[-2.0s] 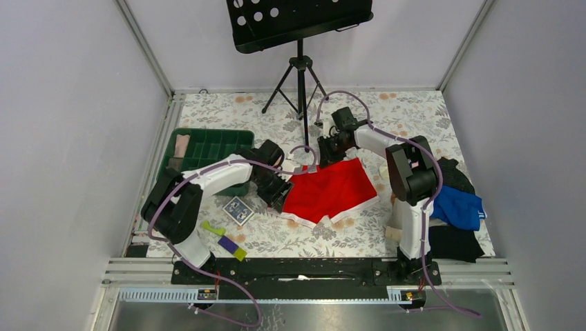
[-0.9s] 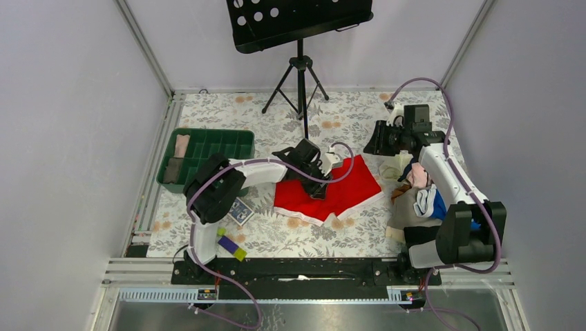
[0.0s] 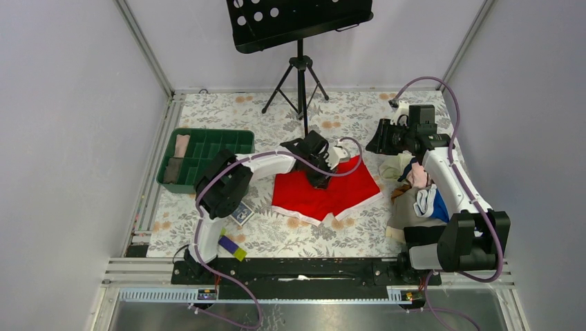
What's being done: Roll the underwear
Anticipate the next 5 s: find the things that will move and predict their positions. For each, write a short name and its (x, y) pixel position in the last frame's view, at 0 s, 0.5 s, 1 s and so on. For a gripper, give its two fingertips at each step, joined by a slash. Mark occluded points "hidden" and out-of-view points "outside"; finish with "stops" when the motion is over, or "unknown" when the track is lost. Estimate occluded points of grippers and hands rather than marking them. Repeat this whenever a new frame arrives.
red underwear with white trim: (325, 189) (325, 189) (325, 189) (325, 189) (325, 189) (324, 189) (322, 189) (320, 189) (319, 189) (319, 189) (306, 190)
robot's left gripper: (325, 185)/(327, 188) (286, 140)/(300, 145) (272, 166)/(284, 165) (276, 167)/(283, 167) (279, 167)/(279, 167) (277, 167)/(277, 167) (274, 169)/(274, 169) (274, 169)/(274, 169) (274, 169)/(274, 169) (273, 169)/(274, 169) (268, 157)/(268, 157)
robot's right gripper: (367, 147)/(373, 148) (368, 146)/(375, 146) (369, 150)/(376, 149) (369, 153)/(377, 152) (322, 188)/(325, 181) (276, 221)/(275, 213) (269, 216)/(268, 207) (271, 219)/(270, 212) (269, 219)/(268, 211) (268, 210)/(268, 210) (250, 202)/(250, 202)

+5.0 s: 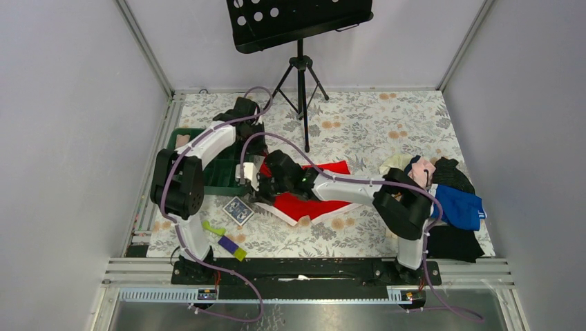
red underwear with white trim: (305, 190) (315, 191) (321, 188) (322, 186) (324, 186) (325, 186) (291, 170) (324, 175) (337, 178) stops
robot's left gripper: (268, 155)/(268, 155) (288, 148)/(289, 148) (303, 144)/(303, 144) (313, 144)/(313, 144) (324, 146)/(325, 146) (303, 138)/(304, 138) (285, 114)/(285, 114) (363, 111)/(374, 117) (328, 131)/(340, 139) (306, 167)/(309, 170) (295, 181)/(301, 185)
robot's right gripper: (249, 201)/(249, 201) (271, 190)/(271, 190) (303, 186)/(303, 186) (322, 186)/(322, 186) (333, 193)/(333, 193) (318, 178)/(318, 178) (276, 166)/(276, 166) (358, 159)/(361, 157) (364, 161)/(382, 155) (363, 167)/(366, 166) (362, 172)/(364, 172)

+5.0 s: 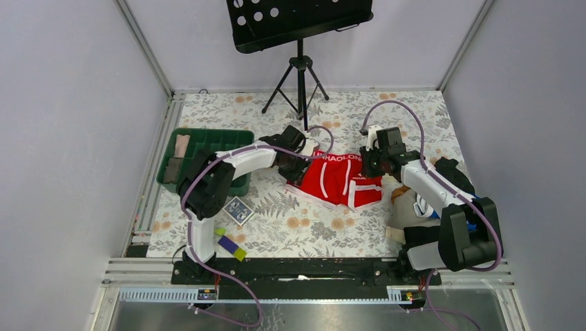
red underwear with white trim: (337, 179) (325, 189) (325, 189) (327, 187) (329, 187) (330, 187) (330, 187) (327, 175) (317, 176) (312, 194) (317, 199)
robot's left gripper: (295, 182)/(300, 186) (267, 182)/(278, 188) (265, 171)/(278, 173) (270, 177)/(281, 177) (279, 173)/(288, 173) (282, 167)/(289, 167) (289, 166)/(291, 166) (282, 153)/(283, 153) (263, 137)/(263, 138) (265, 156)/(267, 156) (271, 146)/(281, 147)
robot's right gripper: (362, 172)/(364, 172) (357, 172)/(370, 168) (348, 154)/(363, 151) (354, 153)/(357, 153) (363, 156)/(364, 156) (362, 158)/(362, 158) (362, 159)/(362, 159) (363, 138)/(363, 138) (370, 137)/(370, 137) (366, 164)/(366, 164) (371, 142)/(377, 143)

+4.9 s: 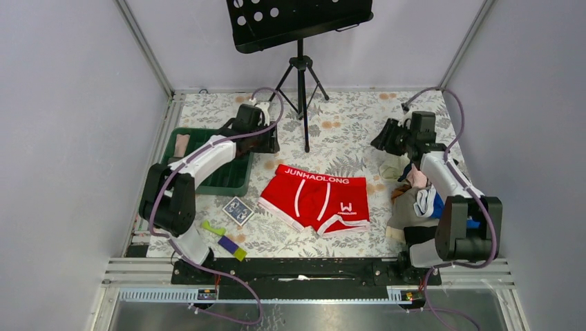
robot's left gripper: (268, 148)/(279, 149) (275, 171)/(283, 172) (286, 197)/(290, 199) (278, 179)/(288, 183) (268, 172)/(278, 173) (273, 177)/(279, 177) (280, 176)/(280, 176) stops
robot's right gripper: (371, 143)/(380, 146) (361, 178)/(361, 178) (357, 173)/(357, 173) (356, 160)/(357, 160) (357, 152)/(364, 151) (357, 157)/(365, 156) (332, 178)/(337, 171) (280, 212)/(279, 205) (267, 223)/(264, 214) (269, 226)/(266, 219) (266, 222)/(264, 216)

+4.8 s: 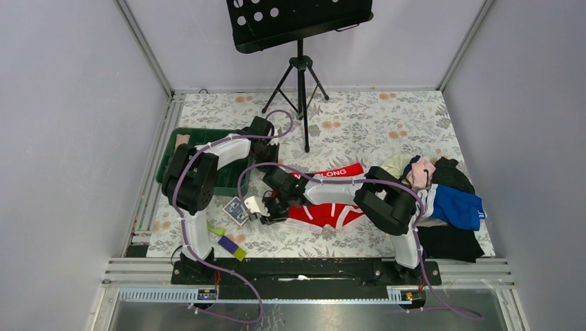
red underwear with white trim: (321, 197) (320, 197) (312, 197) (305, 201) (316, 201) (319, 199) (323, 199) (327, 199) stops
robot's left gripper: (278, 175)/(278, 175) (278, 175)/(278, 175) (270, 170)/(270, 170) (277, 152)/(278, 152) (310, 154)/(310, 154) (326, 159)/(326, 160) (331, 162)/(331, 162) (340, 166)/(342, 166) (339, 148)/(348, 151) (312, 145)/(322, 149) (302, 155)/(311, 160)
robot's right gripper: (268, 224)/(265, 219) (264, 215)/(264, 215) (252, 213)/(252, 213) (259, 192)/(259, 192) (297, 188)/(297, 188) (326, 203)/(326, 203) (339, 205)/(339, 205) (347, 210)/(348, 208) (358, 191)/(370, 179) (351, 173)/(363, 172) (338, 169)/(350, 172)

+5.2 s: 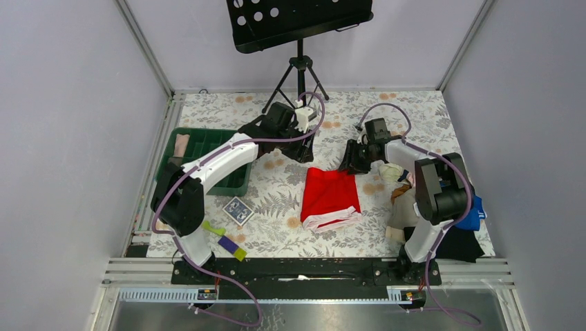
red underwear with white trim: (330, 198) (335, 194) (340, 191) (341, 192) (341, 193) (340, 193) (340, 193) (339, 193) (336, 193) stops
robot's left gripper: (303, 153)/(312, 159) (302, 155)/(311, 160) (326, 175)/(331, 180) (331, 208)/(335, 216) (309, 191)/(311, 201) (331, 201)/(334, 211) (335, 207)/(336, 210) (336, 210)/(338, 212) (329, 208)/(329, 208) stops
robot's right gripper: (339, 171)/(347, 173) (349, 168)/(349, 168) (360, 170)/(360, 170) (367, 183)/(367, 183) (361, 184)/(369, 189) (377, 161)/(385, 163) (382, 164)/(387, 164) (379, 170)/(383, 167) (366, 202)/(367, 192) (363, 200)/(362, 192) (362, 194)/(361, 187)

